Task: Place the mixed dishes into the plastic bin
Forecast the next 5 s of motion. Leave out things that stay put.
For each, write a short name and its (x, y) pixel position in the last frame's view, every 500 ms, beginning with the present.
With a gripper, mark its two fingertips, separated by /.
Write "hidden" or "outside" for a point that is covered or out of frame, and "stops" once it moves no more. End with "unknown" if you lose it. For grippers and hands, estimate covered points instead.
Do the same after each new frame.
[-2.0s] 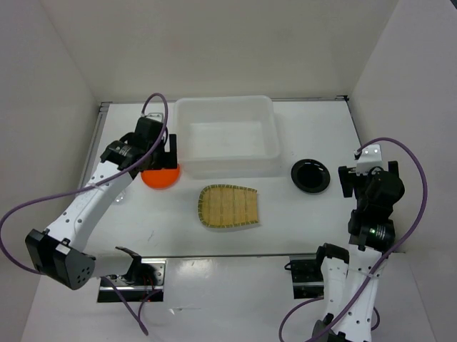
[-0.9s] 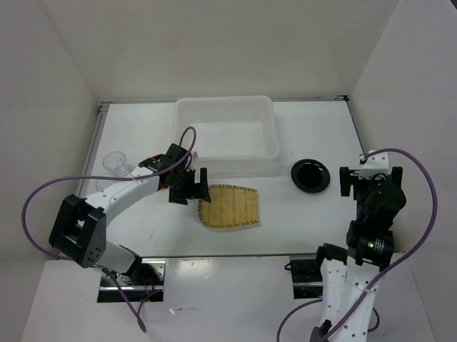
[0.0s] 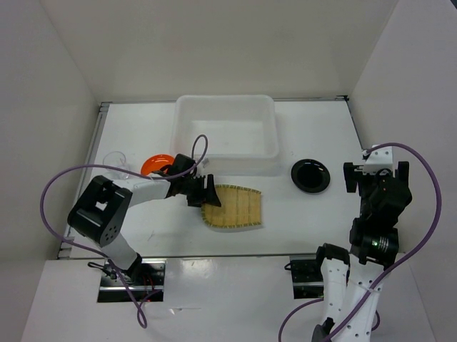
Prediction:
woven bamboo tray: (232, 207) (237, 210) (230, 167) (232, 117) (237, 125) (240, 135) stops
robot's left gripper: (208, 206)/(220, 205) (214, 212)/(214, 212) (207, 160)/(208, 159) (206, 110)/(206, 110) (215, 123)/(215, 123) (221, 134)/(222, 134) (214, 137)/(228, 133) (206, 115)/(224, 108) (191, 79)/(214, 74) (170, 114)/(197, 110) (157, 129)/(185, 125)
robot's right gripper: (360, 168)/(395, 168) (363, 168)/(399, 169) (365, 171)/(401, 173) (364, 171)/(400, 173) (358, 171)/(392, 172) (355, 172)/(389, 173) (356, 170)/(390, 172) (349, 172)/(381, 172) (335, 175)/(360, 174) (323, 179)/(343, 181) (326, 177)/(339, 183)

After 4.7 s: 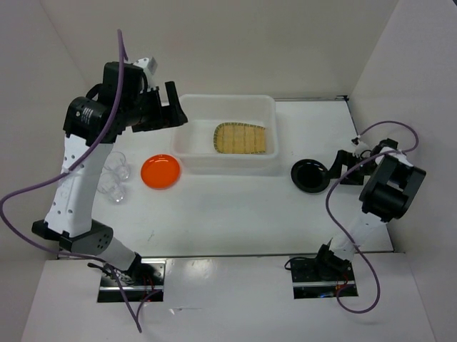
black plate: (311, 176) (311, 176) (302, 175) (299, 176) (309, 179) (307, 180) (289, 179) (286, 157) (281, 125) (260, 121) (241, 121)
robot's left gripper: (158, 123)/(187, 118) (154, 136)/(182, 131) (151, 140)/(179, 134) (149, 144)/(178, 137) (148, 146)/(177, 140) (148, 148)/(176, 141) (146, 152)/(174, 145) (148, 152)/(175, 145) (149, 152)/(176, 145) (148, 155)/(175, 145) (146, 163)/(172, 150)
robot's right gripper: (325, 177)/(341, 182) (324, 176)/(336, 183) (312, 176)/(318, 182) (313, 183)/(313, 183) (327, 185)/(327, 185) (323, 184)/(323, 184) (300, 184)/(300, 184) (305, 156)/(305, 156) (304, 128)/(304, 128) (274, 114)/(274, 114) (257, 115)/(257, 115)

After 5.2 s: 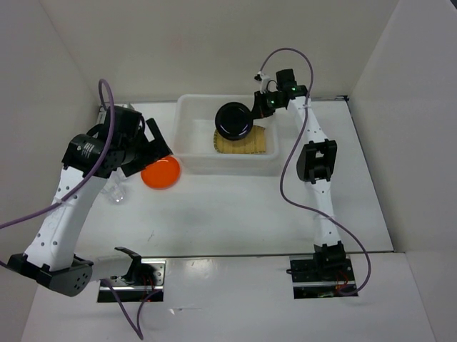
black plate: (233, 121) (232, 129) (240, 138) stops
orange plate: (160, 172) (160, 172) (160, 172) (160, 172) (160, 172) (160, 172) (160, 171) (167, 167) (164, 164) (145, 142) (163, 117)
robot's left gripper: (145, 165)/(171, 151) (143, 168)/(169, 153) (140, 174)/(165, 159) (150, 199)/(167, 182) (147, 195)/(159, 178) (150, 201)/(160, 183) (152, 189)/(161, 173) (158, 182)/(159, 180) (154, 174)/(154, 174) (132, 161)/(132, 161) (146, 131)/(146, 131)
robot's right gripper: (249, 118)/(249, 118) (246, 124)/(247, 124) (246, 111)/(261, 108) (272, 61)/(291, 52) (277, 79)/(295, 74) (289, 77)/(312, 68) (292, 80)/(315, 71) (295, 81)/(320, 72) (294, 83)/(319, 74) (291, 85)/(314, 77) (289, 86)/(311, 78)

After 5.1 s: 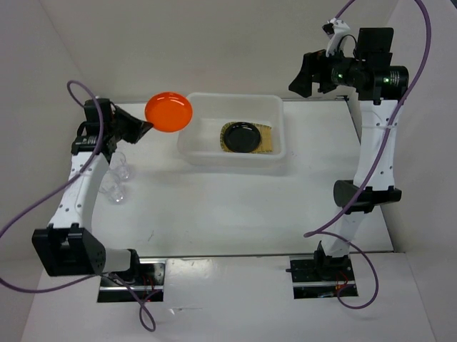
orange plate: (169, 112) (226, 112) (238, 126) (244, 130) (242, 135) stops
clear plastic cup: (117, 165) hidden (117, 165) (117, 165) (117, 165) (117, 165) (117, 165) (117, 165) (117, 165) (117, 165) (135, 135)
robot's left gripper: (152, 124)/(152, 124) (205, 116)/(205, 116) (222, 128)/(222, 128) (228, 131)/(228, 131) (218, 138)/(231, 128) (143, 69)/(165, 54) (100, 159)/(119, 144) (88, 164)/(106, 151) (98, 177)/(113, 166) (102, 176)/(112, 169) (99, 170)/(99, 170)
robot's right gripper: (290, 85)/(311, 77) (293, 84)/(315, 77) (301, 82)/(324, 76) (309, 81)/(333, 76) (312, 80)/(336, 76) (310, 80)/(334, 75) (306, 81)/(329, 76) stops

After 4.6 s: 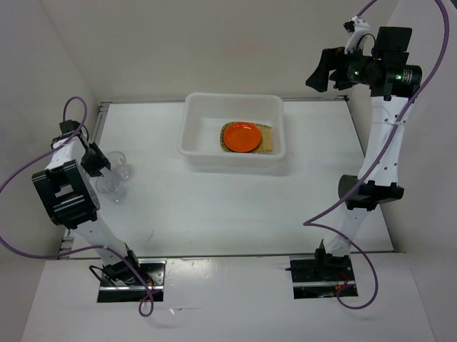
clear plastic cup: (117, 165) (138, 131) (158, 97) (182, 69) (203, 103) (207, 119) (202, 120) stops
robot's left gripper: (103, 175)/(110, 169) (95, 166)/(95, 166) (111, 112)/(111, 112) (173, 72)/(173, 72) (193, 109)/(193, 109) (200, 123)/(200, 123) (193, 121)/(193, 121) (193, 123)/(199, 121) (159, 83)/(178, 73) (85, 156)/(103, 138) (96, 203)/(111, 185)
robot's right gripper: (307, 80)/(330, 75) (308, 80)/(330, 75) (307, 80)/(329, 74) (308, 76)/(330, 71) (310, 76)/(333, 71) (317, 75)/(341, 70) (320, 74)/(344, 69) (321, 74)/(345, 69) (318, 75)/(341, 70) (314, 76)/(335, 72) (314, 76)/(334, 72)

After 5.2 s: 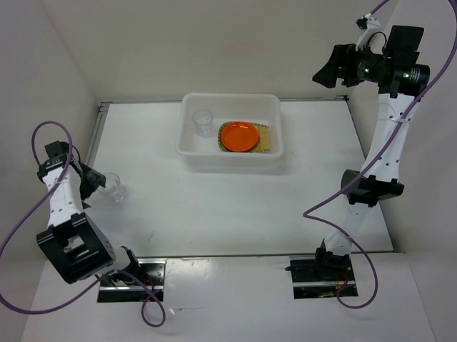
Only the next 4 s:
clear plastic cup: (111, 187) (111, 187) (98, 161) (134, 109) (176, 117) (194, 133) (198, 138) stops
robot's left gripper: (89, 205)/(103, 187) (92, 205)/(104, 188) (93, 185)/(93, 185) (120, 108)/(120, 108) (174, 125)/(174, 125) (184, 134)/(184, 134) (188, 141)/(189, 141) (180, 121)/(199, 120) (139, 73)/(167, 62)
robot's right gripper: (313, 76)/(334, 72) (313, 76)/(334, 72) (313, 76)/(334, 72) (313, 76)/(333, 72) (313, 76)/(333, 72) (313, 76)/(333, 72) (313, 76)/(334, 72) (317, 74)/(339, 70) (325, 74)/(350, 73)

